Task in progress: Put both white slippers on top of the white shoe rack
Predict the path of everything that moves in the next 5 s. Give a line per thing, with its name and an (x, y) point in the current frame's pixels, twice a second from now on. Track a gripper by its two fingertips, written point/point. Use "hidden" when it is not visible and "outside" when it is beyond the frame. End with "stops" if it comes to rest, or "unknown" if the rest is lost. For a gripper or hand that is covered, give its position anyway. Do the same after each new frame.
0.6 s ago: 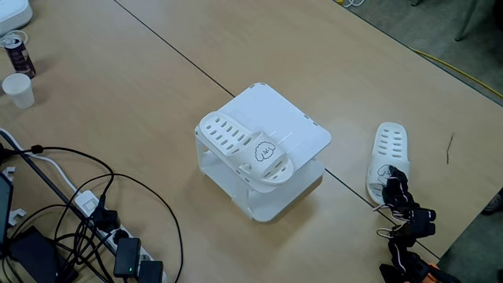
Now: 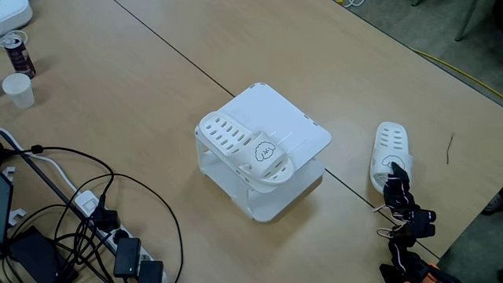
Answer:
white slipper with dog print: (391, 159) (370, 135) (349, 111) (323, 101) (290, 113) (281, 119) stops
gripper: (392, 164)/(391, 165) (394, 135)/(393, 135) (371, 112)/(371, 113) (333, 105)/(333, 106) (305, 119)/(305, 120) (297, 126)/(297, 127) (297, 127)/(296, 129) (296, 129)/(294, 134) (300, 131)/(299, 137) (309, 131)/(306, 137) (326, 132)/(325, 135)

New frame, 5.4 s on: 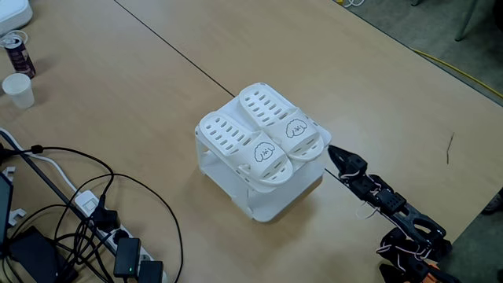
gripper: (329, 147)/(329, 147) (319, 159)/(319, 159) (315, 160)/(315, 161) (319, 153)/(319, 154) (326, 149)/(325, 149) (338, 165)/(338, 166) (355, 162)/(355, 163) (410, 181)/(409, 181) (447, 218)/(446, 217) stops

